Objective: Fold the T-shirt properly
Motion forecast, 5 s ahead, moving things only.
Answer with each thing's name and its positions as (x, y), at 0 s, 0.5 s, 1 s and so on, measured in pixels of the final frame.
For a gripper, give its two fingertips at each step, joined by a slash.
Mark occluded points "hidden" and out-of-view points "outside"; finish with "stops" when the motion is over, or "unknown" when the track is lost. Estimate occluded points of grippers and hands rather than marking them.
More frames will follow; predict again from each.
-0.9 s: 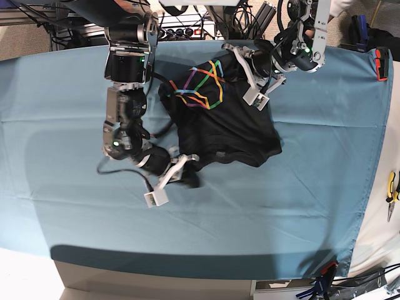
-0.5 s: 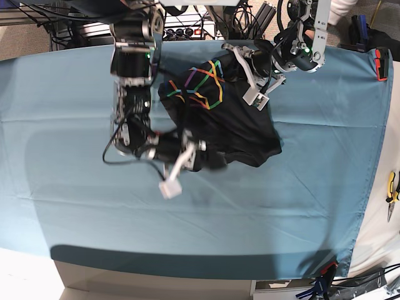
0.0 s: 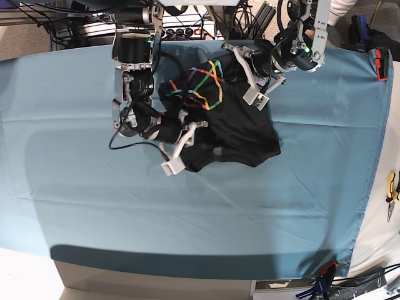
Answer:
robot's left gripper: (231, 78)/(231, 78) (231, 78)/(231, 78) (230, 81)/(229, 80) (250, 103)/(249, 103) (303, 101)/(302, 100) (299, 98)/(299, 98) (294, 97)/(294, 97) (302, 76)/(302, 76) (316, 30)/(316, 30) outside outside
robot's right gripper: (216, 137)/(215, 137) (203, 151)/(202, 151) (199, 174)/(198, 174) (190, 172)/(189, 172) (158, 143)/(158, 144) (128, 116)/(127, 116) (117, 87)/(116, 88) (102, 46)/(102, 46) outside outside outside

